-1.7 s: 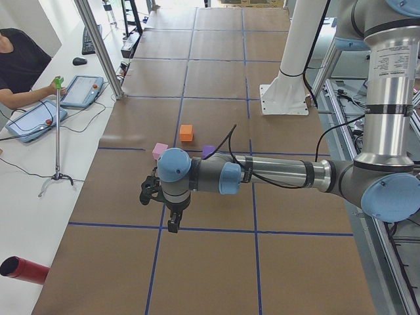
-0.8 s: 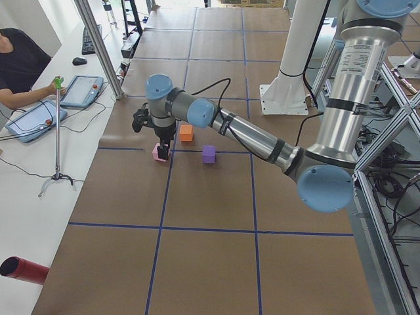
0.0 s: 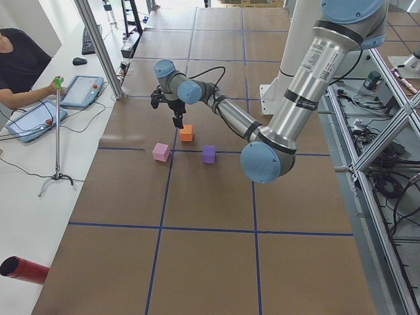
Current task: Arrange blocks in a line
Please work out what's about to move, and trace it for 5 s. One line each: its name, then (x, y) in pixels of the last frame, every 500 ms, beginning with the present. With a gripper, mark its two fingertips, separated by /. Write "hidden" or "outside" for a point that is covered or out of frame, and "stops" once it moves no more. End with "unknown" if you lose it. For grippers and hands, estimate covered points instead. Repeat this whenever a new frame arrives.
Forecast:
black robot gripper: (179, 128)/(179, 123) (179, 132)/(179, 127) (180, 134)/(180, 129) (182, 135)/(182, 130) (183, 136)/(183, 130) (184, 138)/(184, 132) (182, 136)/(183, 131) (181, 135)/(183, 129) (180, 134)/(183, 128) (180, 136)/(183, 130) (181, 143)/(184, 138)

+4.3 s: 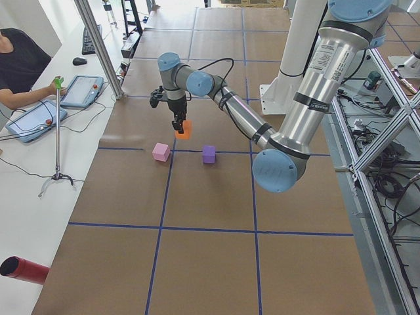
orange cube: (182, 130) (184, 137) (185, 145) (186, 152) stops
black robot gripper: (180, 133)/(182, 127) (181, 141)/(183, 135) (182, 149)/(184, 143) (182, 156)/(185, 150) (182, 158)/(185, 152) (182, 159)/(185, 152) (182, 158)/(185, 152) (181, 159)/(184, 152) (172, 158)/(176, 151) (164, 156)/(167, 149) (161, 175)/(165, 168)

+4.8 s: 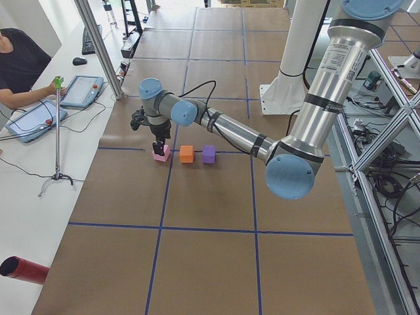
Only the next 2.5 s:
black robot gripper: (159, 156)/(163, 149) (163, 195)/(167, 187) (167, 234)/(172, 225) (169, 253)/(174, 243) (169, 250)/(174, 241) (169, 248)/(173, 238)

